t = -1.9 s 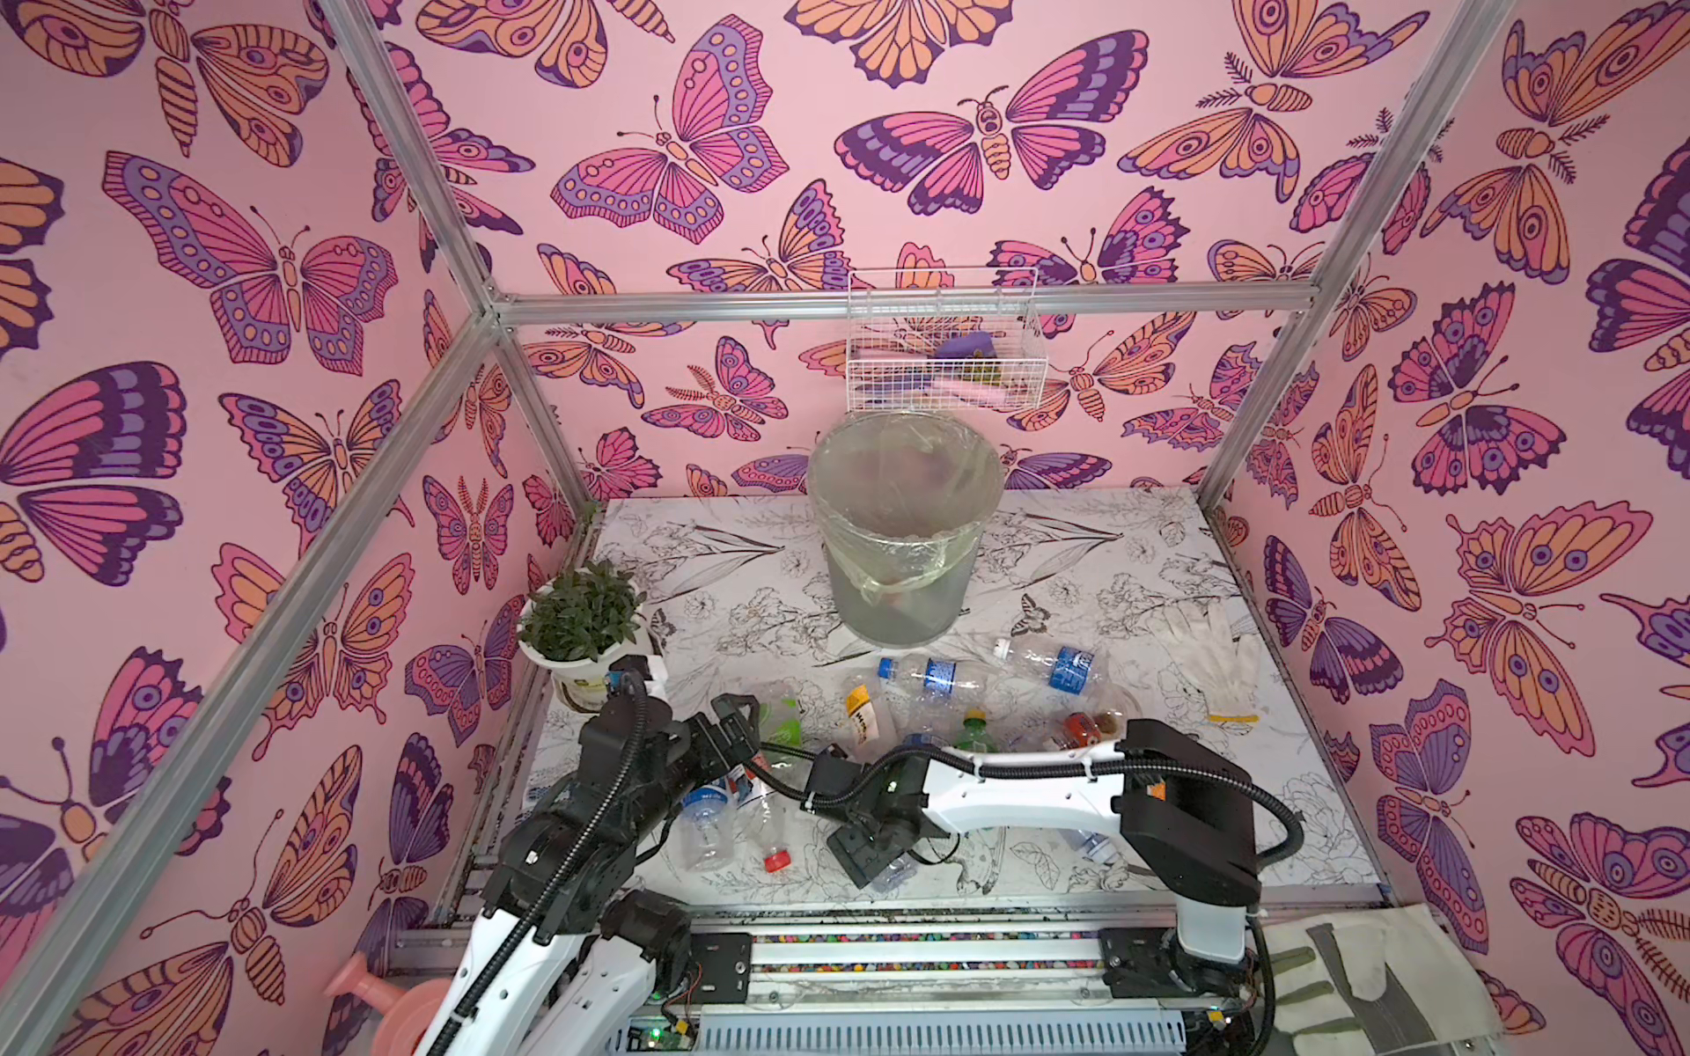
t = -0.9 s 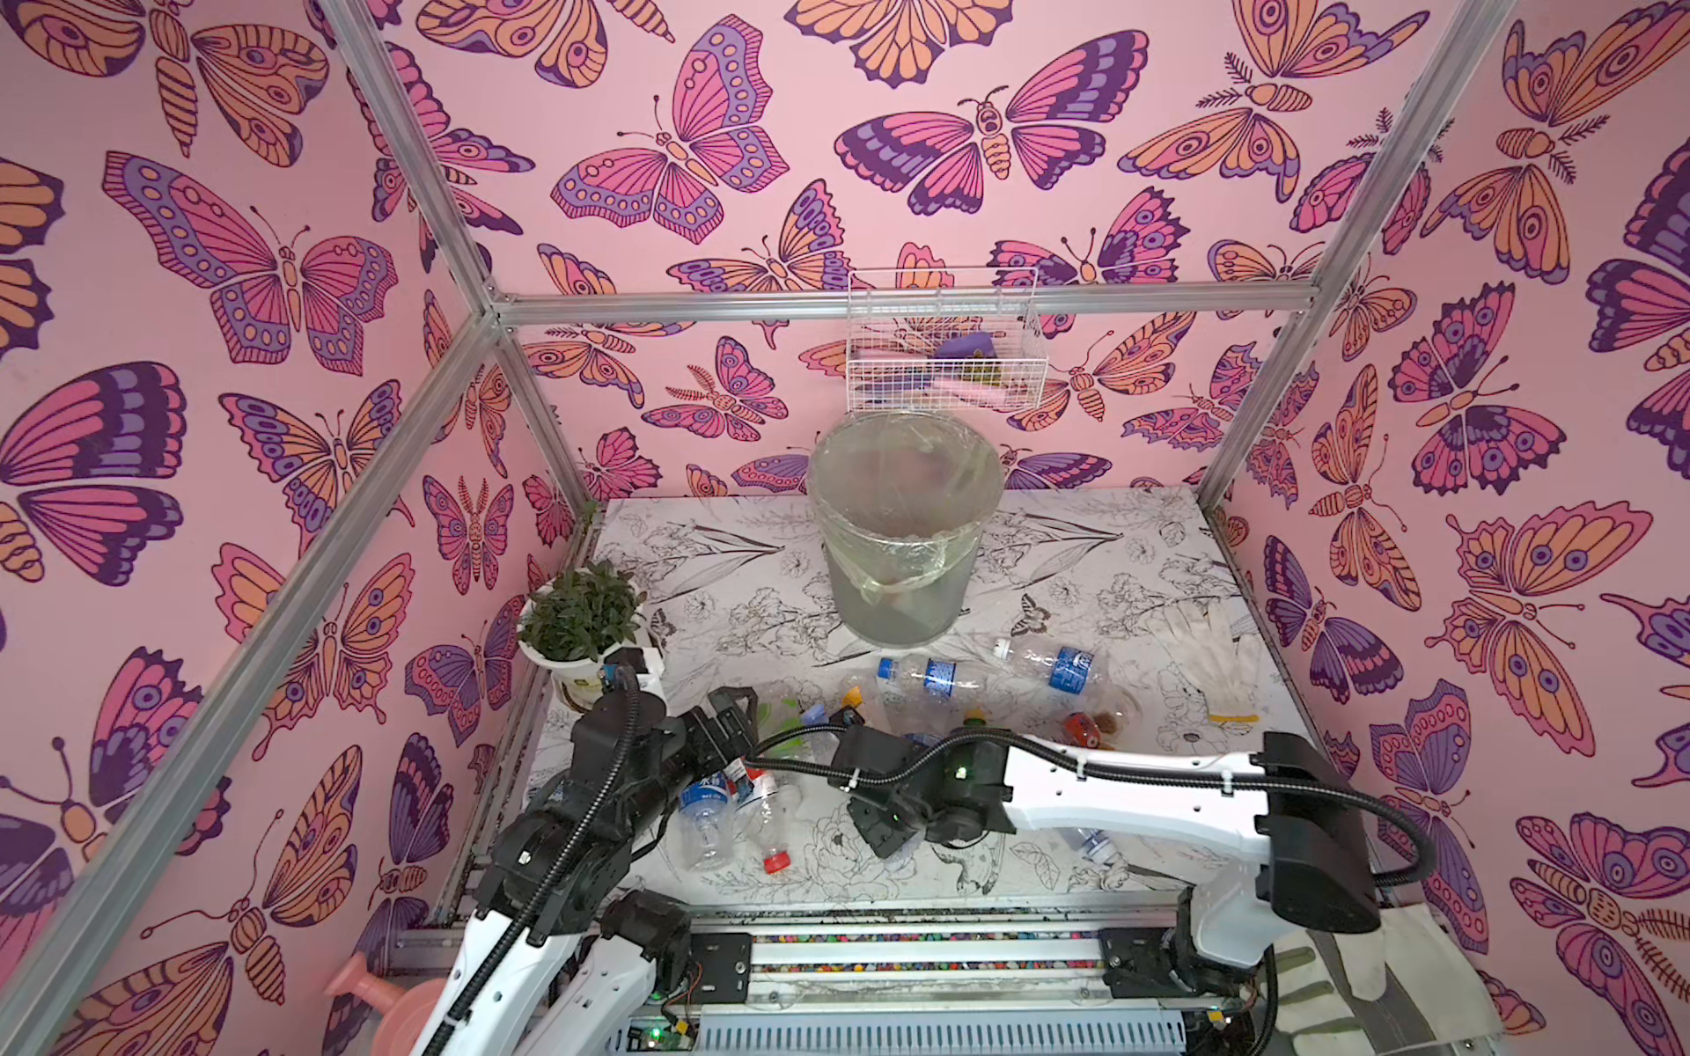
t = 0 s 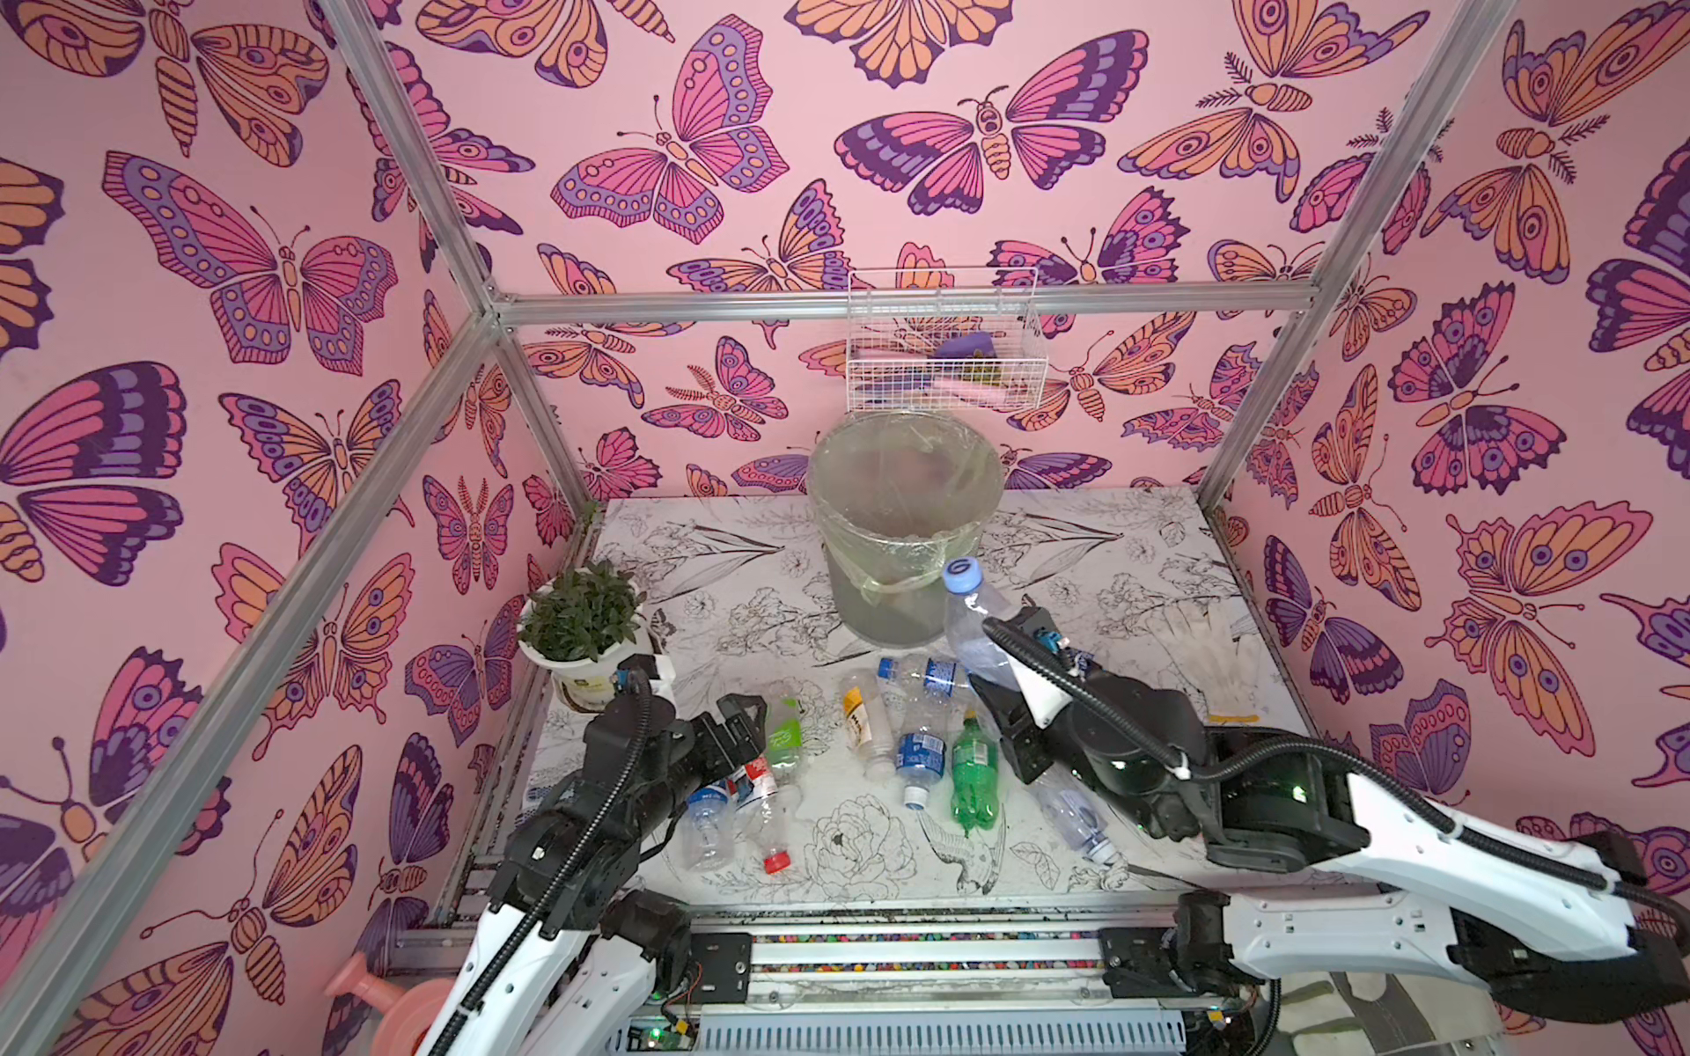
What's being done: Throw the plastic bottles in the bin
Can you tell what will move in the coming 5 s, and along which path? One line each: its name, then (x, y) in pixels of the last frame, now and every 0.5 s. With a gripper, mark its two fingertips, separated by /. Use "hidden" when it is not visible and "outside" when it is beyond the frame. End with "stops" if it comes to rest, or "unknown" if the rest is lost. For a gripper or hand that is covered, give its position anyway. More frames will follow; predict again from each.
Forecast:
clear bottle with blue cap: (998, 668) (1085, 602) (1039, 441) (969, 390) (932, 491) (914, 515) stops
robot's left gripper: (702, 733)/(762, 702) (709, 730)/(769, 699) (711, 729)/(771, 699) (711, 726)/(771, 698) (710, 723)/(770, 694) (712, 723)/(772, 695) (732, 727)/(793, 704) (746, 737)/(809, 716) (737, 759)/(798, 734) (739, 776)/(796, 752) (749, 781)/(800, 759)
robot's right gripper: (970, 679)/(993, 661) (1040, 610)/(1068, 591) (1001, 467)/(1033, 451) (936, 417)/(960, 411) (920, 437)/(994, 419) (974, 477)/(1052, 457) (1037, 527)/(1117, 518) (1044, 596)/(1119, 594) (1052, 641)/(1126, 644) (1052, 660)/(1126, 665) (1052, 665)/(1125, 670)

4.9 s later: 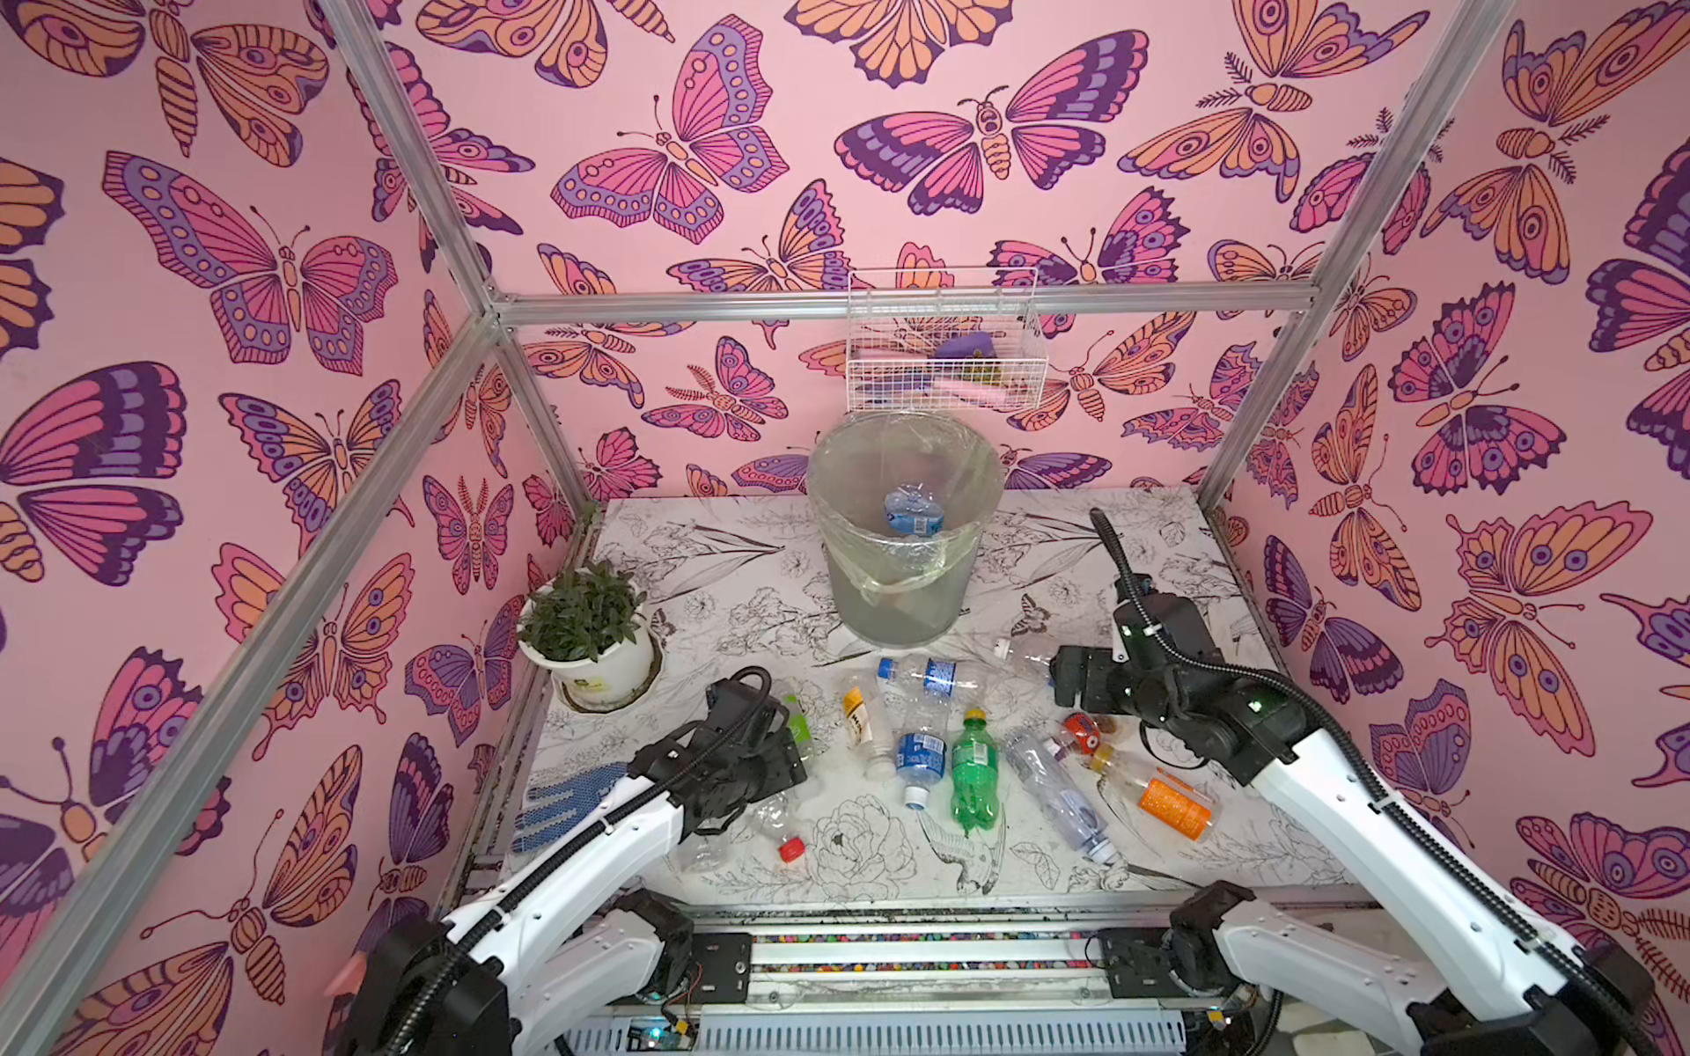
clear bottle with red cap: (763, 800) (763, 800) (763, 800) (765, 799) (776, 792) (782, 784) (782, 779) (777, 744) (782, 713) (790, 663) (815, 567)
robot's left gripper: (746, 781)/(798, 758) (749, 770)/(808, 746) (731, 803)/(791, 773) (740, 814)/(798, 782) (750, 812)/(806, 781) (762, 805)/(806, 781) (765, 798)/(801, 778) (761, 764)/(797, 747) (764, 731)/(799, 718) (774, 680)/(809, 671) (793, 591)/(830, 590)

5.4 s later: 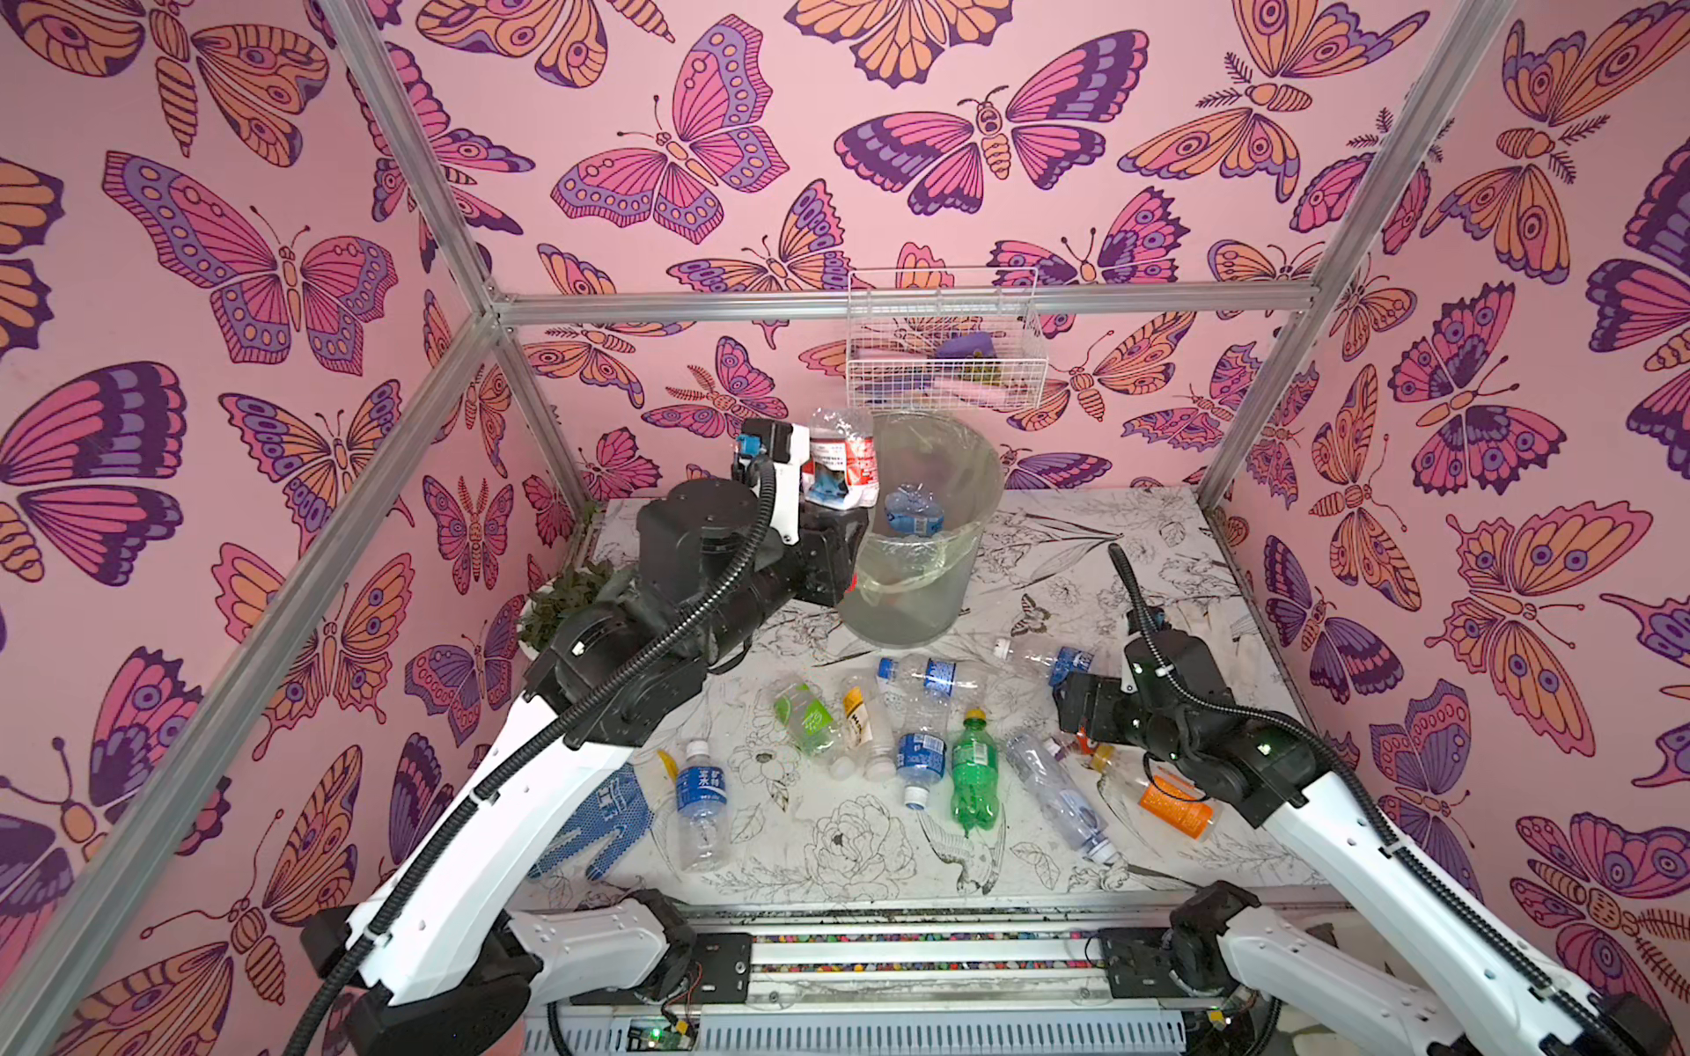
clear bottle with red cap: (835, 491) (884, 391) (932, 375) hidden hidden hidden hidden hidden hidden hidden hidden
clear bottle with white cap: (1059, 797) (1059, 797) (1059, 797) (1059, 797) (1059, 797) (1059, 797) (1059, 797) (1059, 797) (1048, 799) (1043, 803) (1056, 763)
robot's left gripper: (827, 511)/(867, 518) (871, 397)/(912, 409) (915, 399)/(949, 406) (904, 402)/(992, 432) (829, 437)/(923, 472) (791, 524)/(877, 554) (790, 605)/(868, 623) (779, 649)/(853, 660) (774, 659)/(849, 669) stops
robot's right gripper: (1055, 689)/(1125, 699) (1055, 690)/(1125, 700) (1063, 692)/(1132, 703) (1062, 700)/(1131, 712) (1054, 702)/(1122, 714) (1044, 709)/(1113, 722) (1025, 734)/(1089, 744) (1008, 767)/(1064, 769) (1015, 795)/(1050, 791) (1025, 786)/(1037, 785) (1030, 742)/(1045, 741)

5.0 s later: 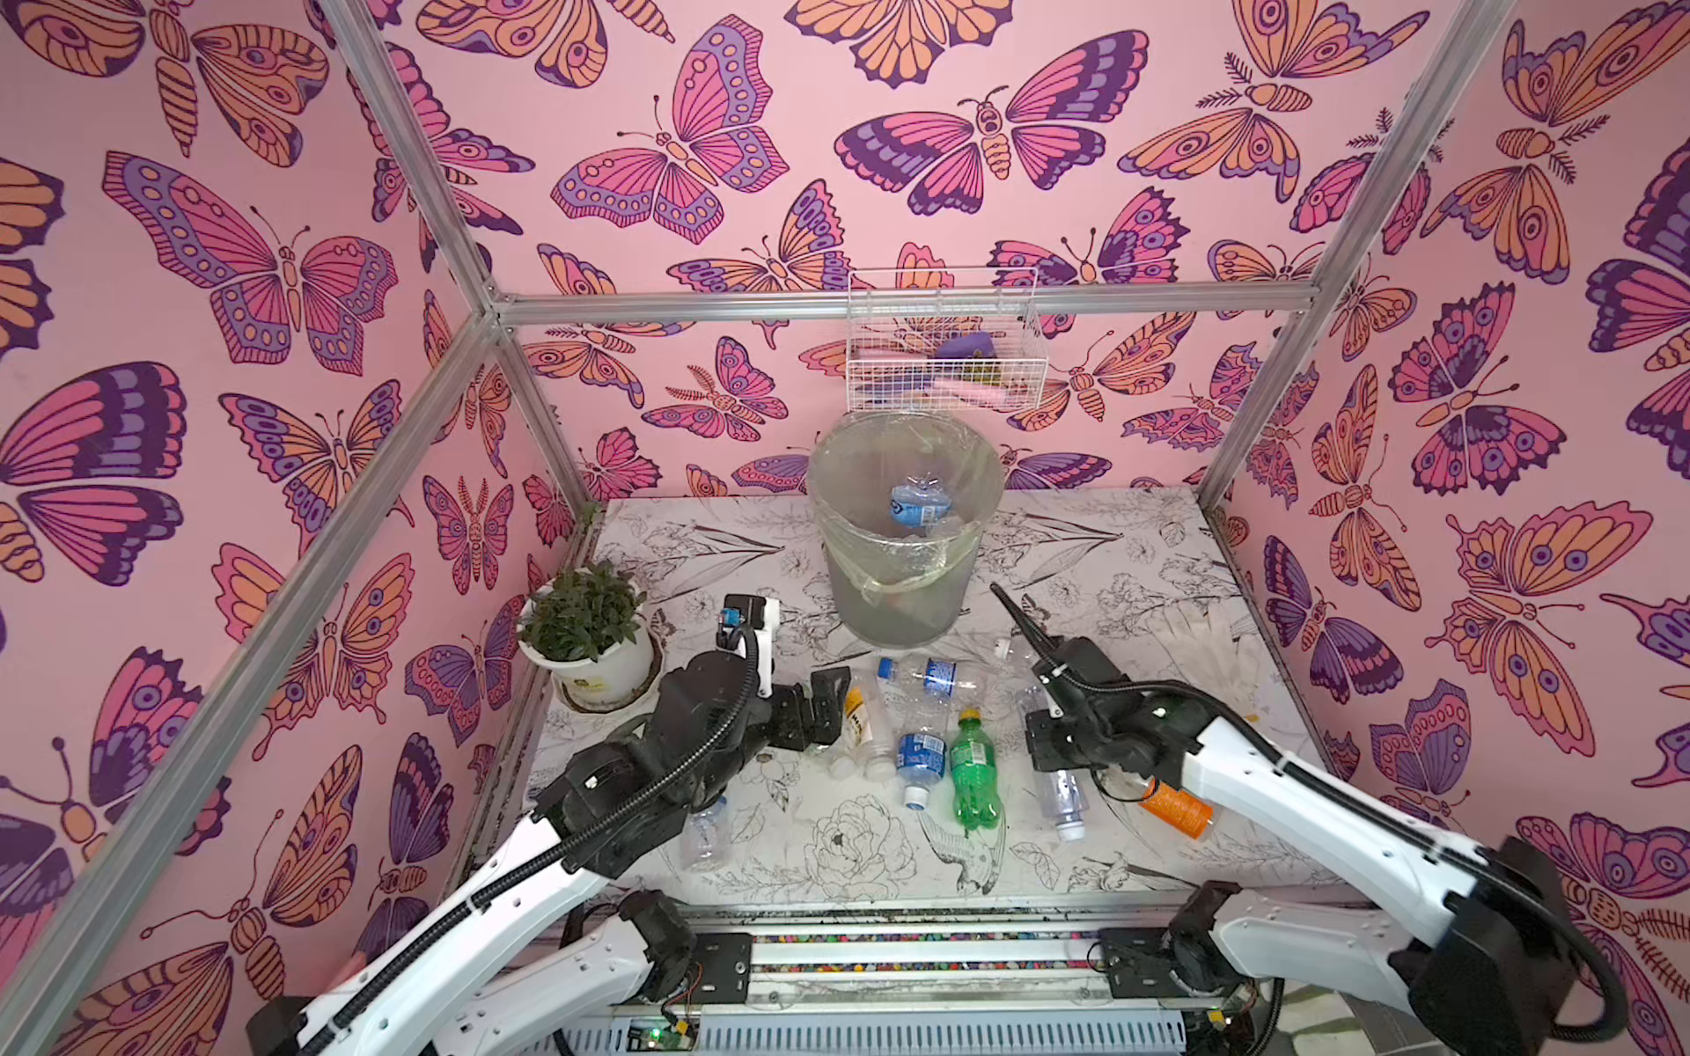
clear bottle with white cap: (1056, 763) (1101, 668) (1121, 537) (1061, 439) (965, 445) hidden hidden hidden hidden hidden hidden
robot's left gripper: (774, 664)/(848, 673) (773, 682)/(846, 688) (770, 692)/(842, 696) (764, 696)/(836, 700) (760, 699)/(833, 704) (754, 699)/(826, 704) (755, 700)/(828, 705) (765, 712)/(838, 711) (765, 726)/(832, 706) (771, 734)/(833, 708) (780, 744)/(838, 717)
robot's right gripper: (1030, 742)/(1045, 741) (1073, 639)/(1087, 634) (1110, 508)/(1127, 499) (1024, 419)/(1043, 410) (928, 363)/(951, 356) (918, 436)/(982, 418) (925, 445)/(989, 426) (1000, 537)/(1068, 518) (1032, 697)/(1096, 697) (1041, 715)/(1104, 723) (1037, 716)/(1099, 726)

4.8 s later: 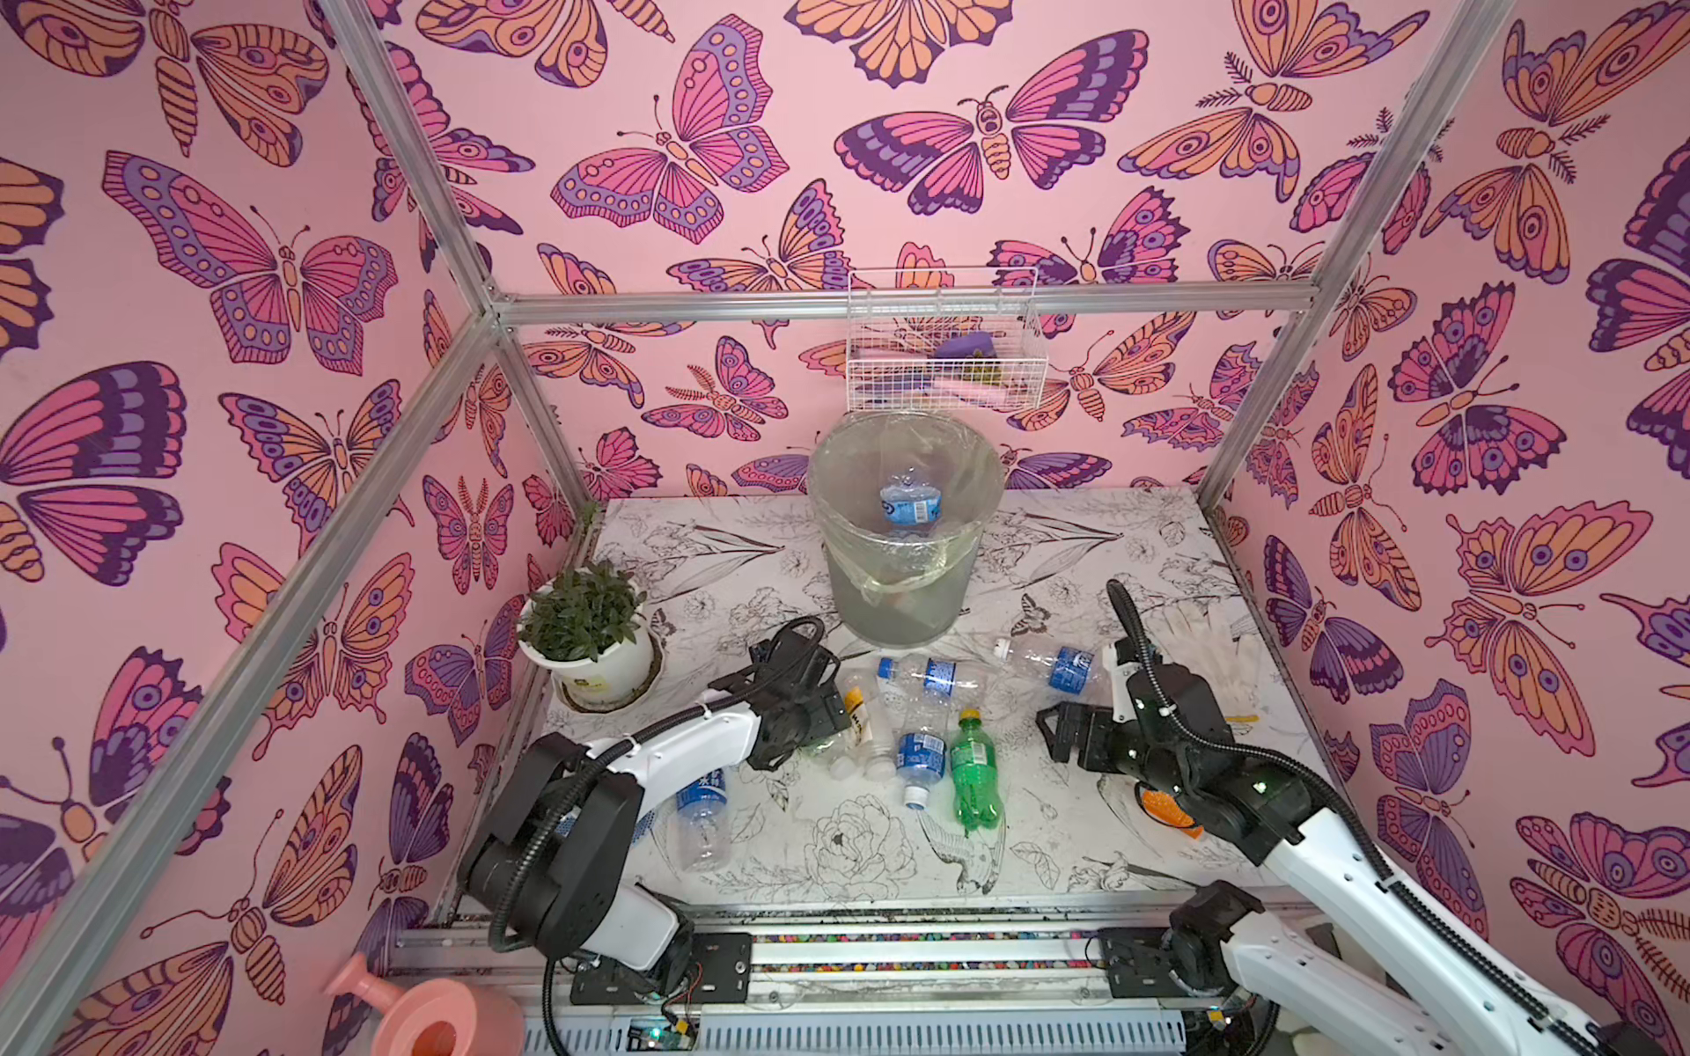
clear bottle with lime label: (813, 721) (809, 721) (805, 721) (805, 674) (811, 598) (823, 536) (839, 502) (873, 427) (903, 482) (907, 498) (906, 496)
robot's left gripper: (776, 742)/(837, 714) (786, 738)/(835, 714) (805, 724)/(815, 719) (795, 691)/(812, 683) (810, 596)/(833, 595) (818, 541)/(845, 547) (829, 501)/(858, 511) (865, 429)/(892, 436) (848, 446)/(925, 463) (788, 430)/(873, 451) (764, 507)/(844, 524)

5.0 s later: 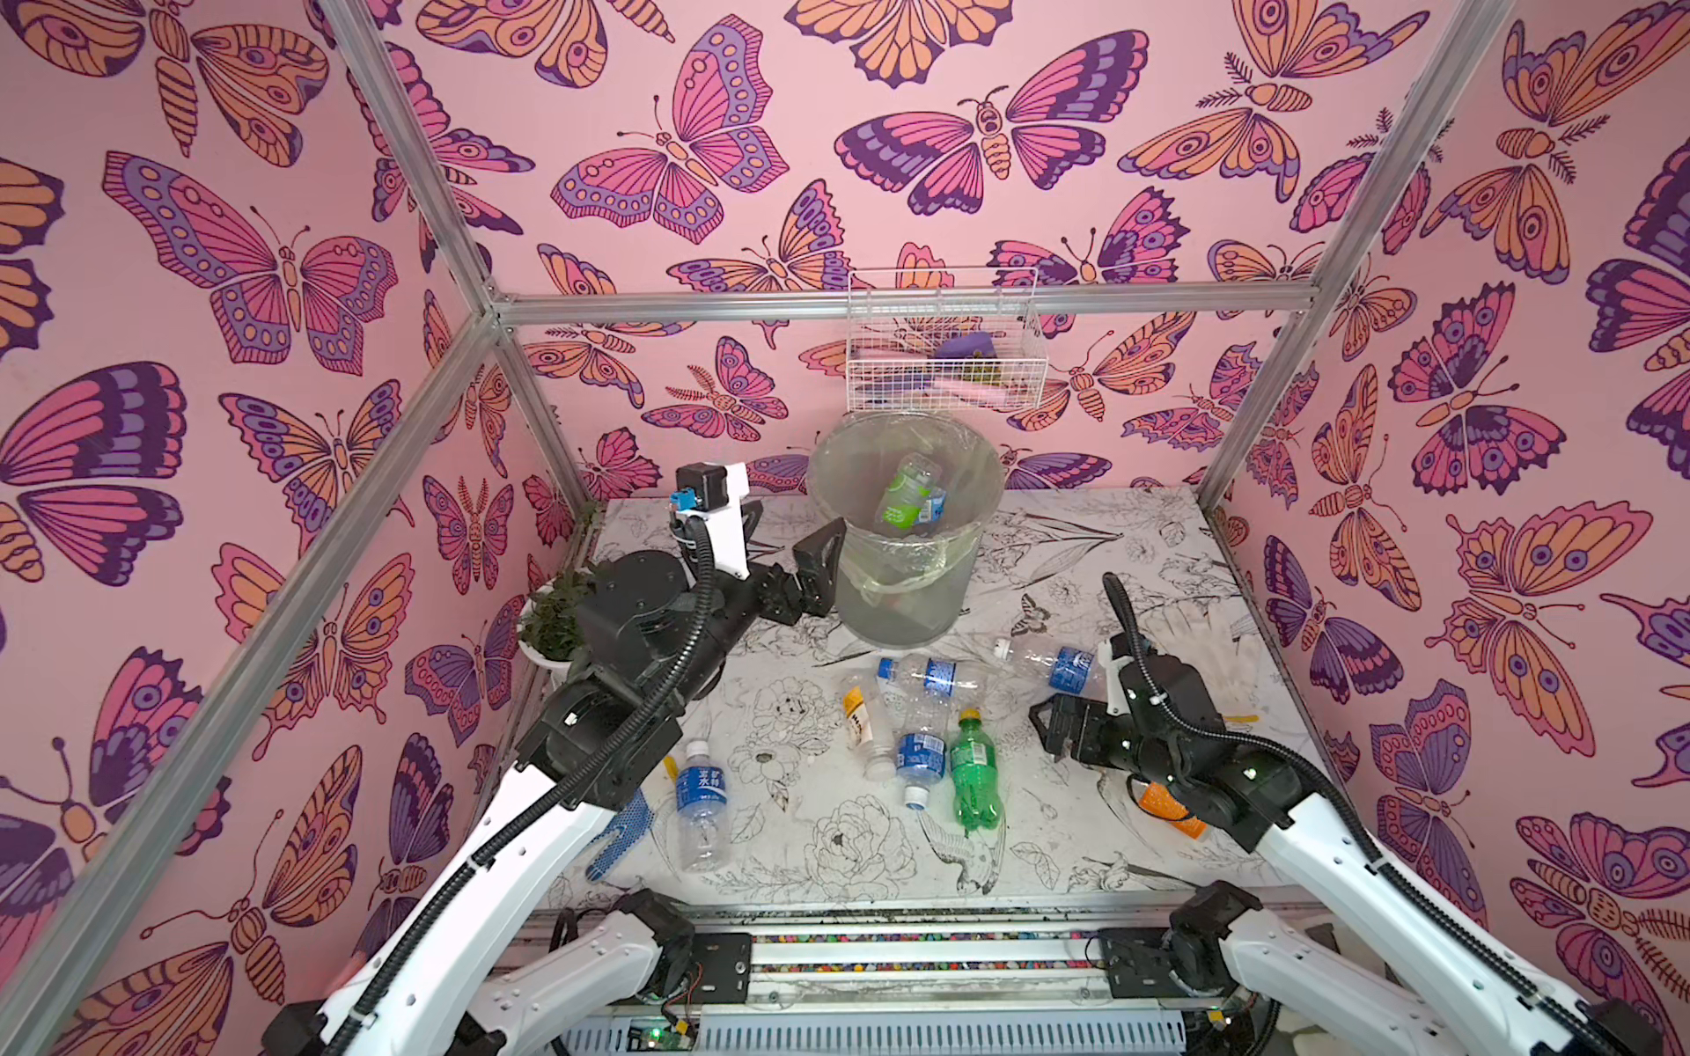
small bottle with red label: hidden hidden (1091, 726) (1091, 726) (1091, 728) (1092, 734) (1098, 736) (1106, 720) (1123, 658) (1147, 553) (1118, 458)
robot's left gripper: (764, 507)/(844, 524) (759, 590)/(833, 598) (752, 649)/(822, 649) (749, 672)/(817, 669) (747, 685)/(814, 681) (744, 688)/(812, 683) (744, 691)/(811, 686) (743, 691)/(810, 686) (744, 692)/(811, 687) (757, 710)/(822, 705) (759, 717)/(824, 713)
robot's right gripper: (1031, 712)/(1092, 725) (1042, 709)/(1109, 726) (1059, 695)/(1128, 721) (1076, 698)/(1143, 732) (1076, 710)/(1134, 740) (1081, 722)/(1106, 734) (1086, 720)/(1108, 731) (1092, 708)/(1117, 721) (1103, 632)/(1128, 641) (1137, 516)/(1163, 520) (1136, 402)/(1163, 405)

